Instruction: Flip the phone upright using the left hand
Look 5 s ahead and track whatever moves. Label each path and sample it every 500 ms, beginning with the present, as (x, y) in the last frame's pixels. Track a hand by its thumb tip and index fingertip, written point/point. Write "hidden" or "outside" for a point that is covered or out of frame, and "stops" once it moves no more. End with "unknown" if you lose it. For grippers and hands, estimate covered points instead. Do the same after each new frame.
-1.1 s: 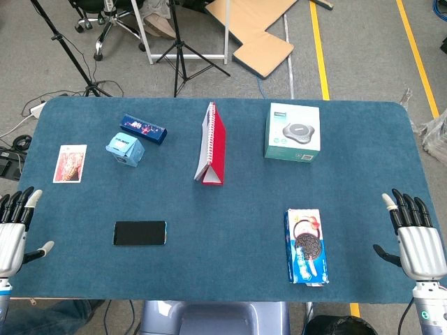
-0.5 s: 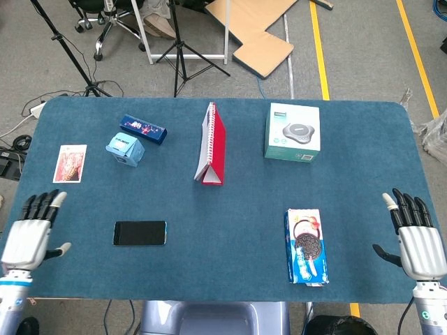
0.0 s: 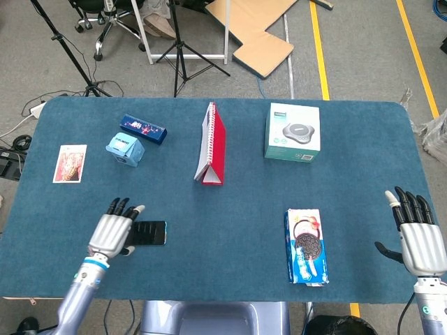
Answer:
smartphone with light blue case: (140, 233) (140, 233) (139, 234) (140, 234) (148, 225) (158, 217) (160, 217) (159, 220) (150, 218) (150, 220) (150, 221)
left robot hand: (133, 248)/(143, 207) (150, 250)/(163, 211) (152, 250)/(163, 213) (153, 248)/(161, 217) (159, 239)/(163, 209) (162, 227)/(159, 195) (156, 223)/(153, 191) (154, 224)/(152, 194) (146, 230)/(138, 185) (128, 225)/(111, 174) (91, 226)/(80, 170)

